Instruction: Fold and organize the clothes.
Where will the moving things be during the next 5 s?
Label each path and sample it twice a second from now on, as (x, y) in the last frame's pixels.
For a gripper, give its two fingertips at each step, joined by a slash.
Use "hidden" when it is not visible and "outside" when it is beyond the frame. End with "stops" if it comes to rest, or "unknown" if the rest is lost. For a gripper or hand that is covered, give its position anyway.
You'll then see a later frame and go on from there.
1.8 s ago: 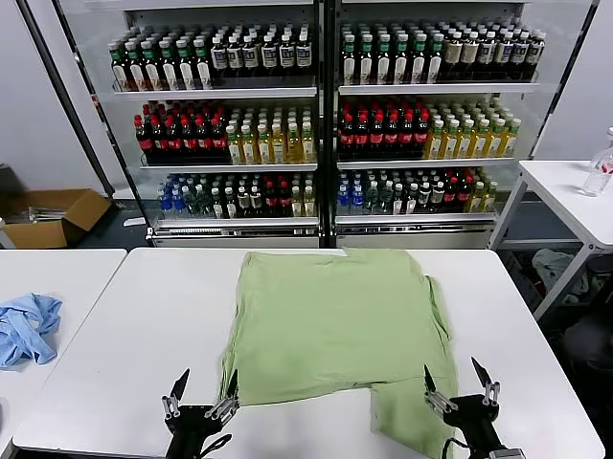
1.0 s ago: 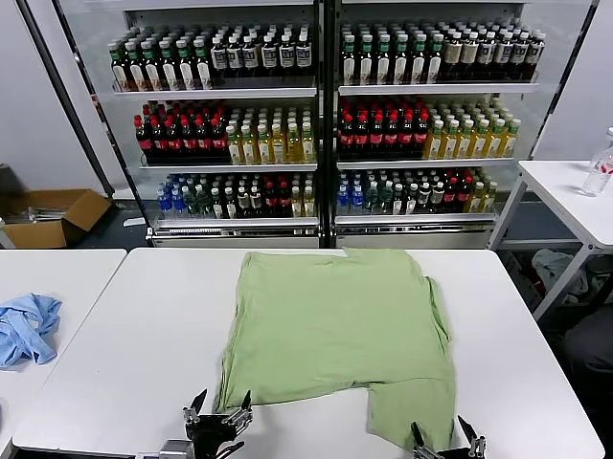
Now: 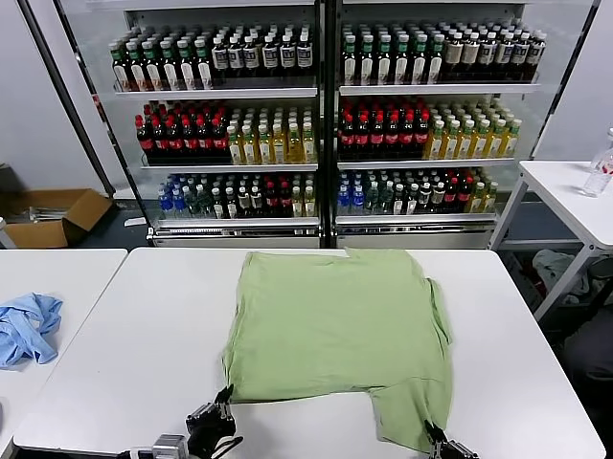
light green shirt: (342, 331) (340, 317) (340, 310) (339, 306) (339, 302) (339, 301) (339, 301) (340, 310) (341, 325) (341, 352) (342, 359)
robot's left gripper: (230, 381)/(232, 381) (227, 350)/(229, 350) (233, 332)/(235, 332) (235, 324)/(243, 323) (218, 334)/(247, 333) (221, 340)/(251, 339) (234, 336)/(242, 336) (233, 341)/(235, 340) (220, 365)/(222, 365) (196, 398)/(203, 397) (173, 375)/(206, 372)
robot's right gripper: (431, 418)/(428, 419) (444, 351)/(441, 351) (433, 306)/(430, 306) (420, 306)/(413, 308) (448, 322)/(418, 326) (453, 342)/(423, 343) (439, 341)/(431, 342) (437, 346)/(434, 346) (448, 377)/(445, 378) (465, 407)/(453, 410) (478, 358)/(440, 365)

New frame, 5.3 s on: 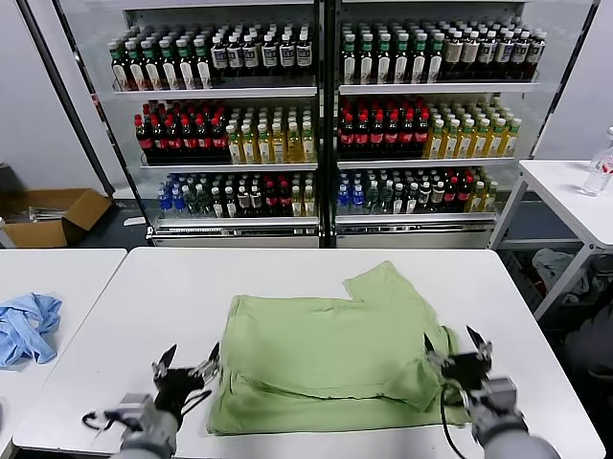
light green shirt: (342, 359) (342, 359) (342, 359) (342, 359) (342, 359) (343, 363) (346, 373) (347, 383) (347, 387) stops
robot's left gripper: (179, 344)/(219, 341) (209, 304)/(244, 302) (230, 296)/(263, 297) (239, 305)/(261, 306) (247, 312)/(250, 312) (243, 314)/(245, 314) (244, 331)/(247, 330) (241, 355)/(243, 355) (229, 362)/(248, 362) (218, 375)/(253, 372) (232, 383)/(242, 381)
robot's right gripper: (460, 319)/(420, 325) (432, 271)/(398, 275) (411, 266)/(381, 269) (396, 278)/(378, 281) (383, 283)/(381, 283) (393, 270)/(390, 270) (430, 288)/(427, 288) (449, 336)/(447, 336) (460, 357)/(443, 357) (473, 368)/(432, 368) (471, 366)/(429, 366)

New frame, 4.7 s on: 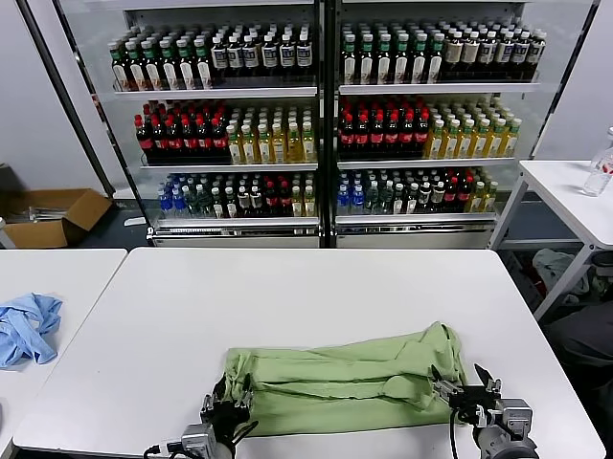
light green shirt: (347, 387) (341, 387) (326, 383) (310, 378) (295, 373) (301, 376) (304, 377) (304, 377) (305, 377) (312, 377) (314, 375)
robot's left gripper: (224, 377)/(250, 374) (233, 381)/(236, 381) (170, 355)/(173, 355) (167, 324)/(169, 324) (265, 329)/(267, 328) (329, 346)/(336, 345) (315, 350)/(340, 346) (229, 353)/(263, 346) (237, 363)/(271, 357) (258, 365)/(274, 360) (272, 355)/(274, 354)
robot's right gripper: (473, 369)/(432, 369) (470, 364)/(428, 365) (469, 357)/(427, 358) (466, 354)/(424, 355) (471, 353)/(429, 354) (474, 353)/(431, 353) (470, 351)/(428, 352) (465, 350)/(424, 351) (469, 350)/(427, 351) (470, 351)/(428, 352) (473, 354)/(430, 355)

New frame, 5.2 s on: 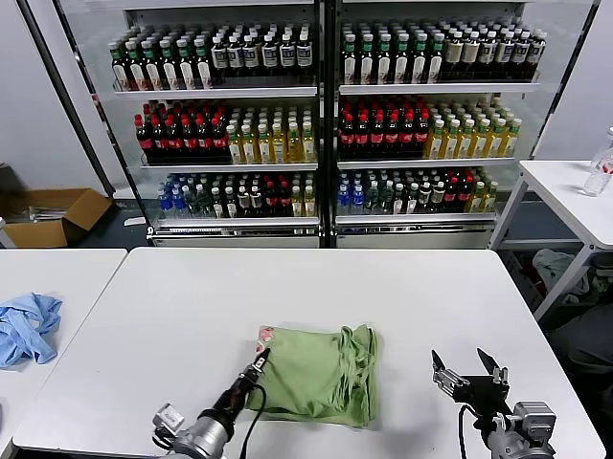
light green shirt: (315, 375) (220, 346) (154, 328) (222, 342) (286, 336) (312, 334) stops
robot's left gripper: (272, 352)/(274, 350) (175, 328)/(176, 327) (146, 290)/(148, 289) (268, 329)/(270, 328) (343, 309)/(346, 309) (345, 294)/(368, 293) (236, 297)/(275, 296) (188, 301)/(230, 301) (180, 311)/(221, 310) (185, 317)/(227, 316) (190, 320)/(232, 320)
robot's right gripper: (475, 354)/(431, 354) (474, 346)/(430, 347) (473, 343)/(428, 344) (479, 342)/(434, 341) (486, 343)/(439, 342) (481, 334)/(435, 337) (476, 335)/(430, 337) (471, 335)/(426, 336) (442, 339)/(401, 340) (389, 335)/(354, 333) (372, 332)/(349, 327)

